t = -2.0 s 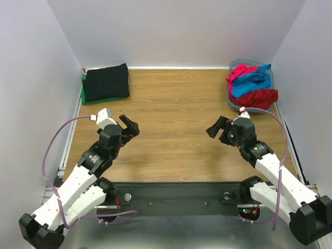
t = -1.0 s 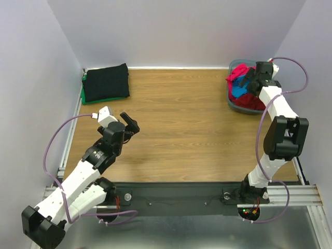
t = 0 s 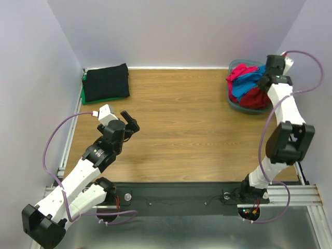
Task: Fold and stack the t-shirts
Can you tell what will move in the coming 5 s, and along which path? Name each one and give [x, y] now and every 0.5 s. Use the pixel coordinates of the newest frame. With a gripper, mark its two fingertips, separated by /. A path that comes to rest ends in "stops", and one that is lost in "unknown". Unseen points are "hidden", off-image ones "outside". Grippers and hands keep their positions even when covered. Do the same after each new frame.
dark red t-shirt: [257, 95] [280, 56] [177, 79] [194, 110] [203, 120] [205, 120] [206, 120] [203, 121] [194, 109] [165, 97] [160, 107]
robot's left gripper: [119, 129]/[134, 120] [120, 129]/[136, 121] [120, 132]/[136, 123] [119, 136]/[133, 125] [133, 142]/[147, 133] [142, 143]/[154, 137] [151, 136]/[151, 136] [147, 135]/[147, 135] [135, 100]/[135, 100] [87, 74]/[87, 74] [112, 44]/[112, 44]
robot's right gripper: [265, 86]/[266, 86] [290, 29]/[291, 29] [185, 66]/[186, 66] [211, 99]/[227, 104] [224, 118]/[241, 126] [221, 128]/[238, 135] [215, 121]/[231, 126] [215, 121]/[215, 121] [231, 74]/[231, 74] [249, 53]/[249, 53] [217, 43]/[217, 43]

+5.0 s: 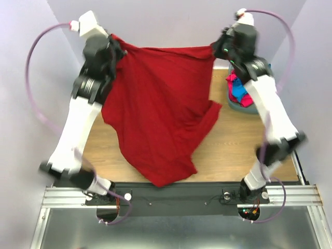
dark red t-shirt: [160, 107] [167, 66] [172, 108] [173, 120] [173, 120] [174, 120] [174, 118] stops
robot's left gripper: [113, 42]/[113, 42] [107, 35]/[107, 35] [120, 140]/[131, 133] [118, 135]/[132, 124] [122, 131]/[136, 121] [121, 128]/[135, 118] [123, 137]/[135, 126] [130, 147]/[142, 136] [135, 151]/[149, 141] [145, 169]/[160, 161] [147, 167]/[155, 162]
robot's right gripper: [215, 43]/[215, 43] [235, 28]/[235, 28] [220, 134]/[225, 136] [219, 130]/[233, 137] [208, 132]/[223, 138] [200, 103]/[215, 108] [193, 92]/[207, 94] [191, 88]/[206, 88] [198, 93]/[214, 95] [211, 128]/[226, 133] [211, 129]/[226, 134]

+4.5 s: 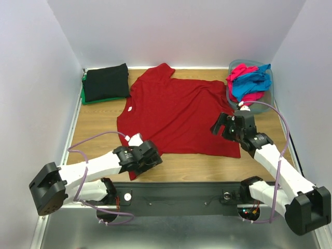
robot's left gripper: [145, 169]/[160, 161] [147, 167]/[155, 162] [153, 163]/[153, 163] [165, 167]/[166, 167] [156, 177]/[168, 173] [138, 175]/[150, 165] [142, 170]/[144, 168] [141, 166]/[141, 166] [145, 162]/[145, 162] stops
robot's right gripper: [211, 128]/[226, 133] [211, 129]/[226, 134] [212, 130]/[228, 136] [212, 131]/[228, 136] [212, 132]/[228, 138] [212, 133]/[227, 139] [213, 133]/[228, 139] [221, 139]/[236, 148] [228, 149]/[240, 161] [234, 153]/[237, 156] [236, 147]/[236, 147]

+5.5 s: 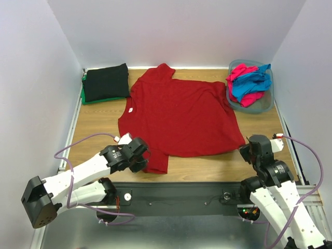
dark red t-shirt: [177, 118] [177, 118] [179, 114] [180, 109] [178, 106] [178, 106] [178, 106] [178, 106] [178, 108] [174, 113] [173, 113]
robot's left gripper: [146, 165]/[146, 165] [149, 158]/[149, 158] [148, 134]/[148, 134] [145, 113]/[145, 113] [145, 99]/[146, 99] [131, 105]/[146, 99] [114, 138]/[128, 129] [125, 126]/[126, 125] [124, 132]/[124, 132] [120, 144]/[120, 144] [120, 144]/[120, 144]
robot's right gripper: [240, 146]/[240, 146] [238, 149]/[238, 149] [239, 137]/[239, 137] [239, 124]/[239, 124] [237, 113]/[237, 113] [229, 109]/[244, 117] [232, 132]/[244, 140] [231, 134]/[235, 136] [238, 135]/[238, 135] [235, 135]/[239, 138] [229, 134]/[235, 139]

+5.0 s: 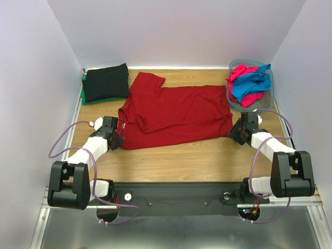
dark red t-shirt: [173, 113] [173, 113] [174, 114] [178, 120] [178, 125] stops
robot's left gripper: [120, 144]/[120, 144] [120, 144]/[120, 144] [119, 145]/[119, 144] [119, 150]/[119, 150] [114, 154]/[119, 144] [117, 149]/[126, 134] [140, 145]/[153, 133] [148, 131]/[161, 121] [153, 111]/[167, 102] [156, 129]/[171, 122] [148, 131]/[163, 124]
robot's right gripper: [229, 134]/[235, 139] [228, 131]/[234, 136] [235, 135]/[235, 135] [244, 140]/[244, 140] [243, 142]/[251, 151] [234, 126]/[247, 138] [221, 132]/[234, 141] [221, 131]/[235, 140] [221, 132]/[235, 140] [217, 133]/[231, 140] [214, 135]/[227, 142]

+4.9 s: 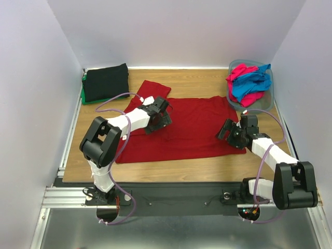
dark red t-shirt: [178, 127] [176, 125] [175, 125] [175, 125] [175, 125] [175, 125] [176, 126] [180, 135] [178, 144] stops
robot's left gripper: [152, 131]/[167, 124] [134, 126]/[148, 117] [123, 106]/[136, 97] [138, 128]/[153, 121] [129, 119]/[142, 110] [134, 114]/[149, 106] [145, 142]/[159, 133] [151, 152]/[164, 143] [145, 165]/[158, 154] [139, 121]/[154, 110] [139, 92]/[153, 85]
robot's right gripper: [214, 136]/[228, 143] [215, 132]/[228, 140] [215, 132]/[228, 140] [216, 134]/[230, 142] [218, 129]/[232, 136] [215, 127]/[229, 134] [207, 134]/[221, 140] [213, 147]/[227, 156] [217, 151]/[230, 161] [220, 113]/[235, 122] [220, 110]/[236, 117]

